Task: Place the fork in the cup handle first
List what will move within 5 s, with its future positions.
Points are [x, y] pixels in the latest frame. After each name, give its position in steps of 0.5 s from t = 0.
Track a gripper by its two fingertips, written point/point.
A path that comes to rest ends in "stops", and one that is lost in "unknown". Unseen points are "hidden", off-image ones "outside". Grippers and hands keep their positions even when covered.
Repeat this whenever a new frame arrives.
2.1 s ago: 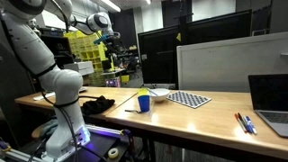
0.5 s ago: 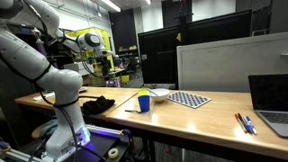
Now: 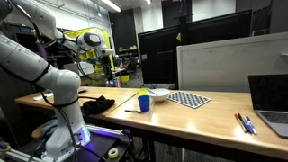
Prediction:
gripper: [110, 81]/[112, 80] [113, 82]/[115, 81] [112, 82]/[115, 81] [113, 85]/[118, 83] [117, 91]/[123, 89] [122, 98]/[128, 95] [125, 106]/[131, 102] [127, 110]/[132, 106] [126, 111]/[132, 107] [126, 110]/[132, 107] [131, 110]/[136, 105]

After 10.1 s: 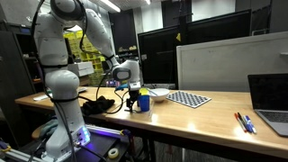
black plastic fork: [134, 111] [134, 111] [134, 111] [134, 111] [134, 110] [134, 110] [133, 110] [130, 108] [129, 100] [128, 92] [133, 88]
gripper: [132, 112]/[138, 107] [131, 112]/[137, 107] [131, 112]/[136, 108] [131, 111]/[135, 108] [132, 111]/[134, 109] [133, 110]/[133, 109] [132, 110]/[133, 110] [128, 110]/[129, 109] [126, 101]/[127, 101] [126, 93]/[127, 93] [133, 88]/[134, 88]

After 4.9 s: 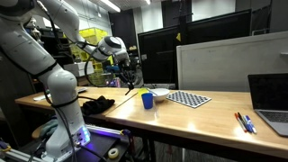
black plastic fork: [131, 89] [142, 81] [146, 82] [149, 83] [151, 83] [153, 88] [152, 91] [151, 95] [151, 98] [151, 99] [152, 107]
blue plastic cup: [147, 101] [147, 101] [147, 101] [147, 101] [147, 101] [147, 101] [147, 101] [148, 101] [148, 102] [148, 104] [149, 111]
gripper: [132, 89]/[133, 89] [143, 79]/[144, 79] [149, 81]/[149, 82] [149, 83]/[150, 83] [152, 82]/[153, 82] [153, 87]/[154, 87] [152, 91]/[152, 91] [150, 95]/[151, 95] [148, 98]/[151, 97] [148, 98]/[151, 97] [146, 93]/[150, 92]

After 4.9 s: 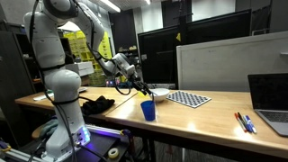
black plastic fork: [152, 105] [151, 113] stops
gripper: [146, 94]/[151, 93] [144, 90]/[149, 90] [143, 90]/[148, 89] [143, 90]/[148, 89] [143, 90]/[148, 89] [143, 90]/[148, 89] [143, 90]/[148, 89] [143, 90]/[148, 89] [143, 90]/[148, 89] [144, 87]/[148, 86] [140, 78]/[143, 75]

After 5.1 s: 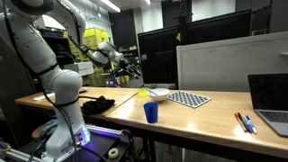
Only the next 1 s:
gripper: [138, 78]/[140, 75] [128, 80]/[130, 76] [119, 84]/[122, 80]

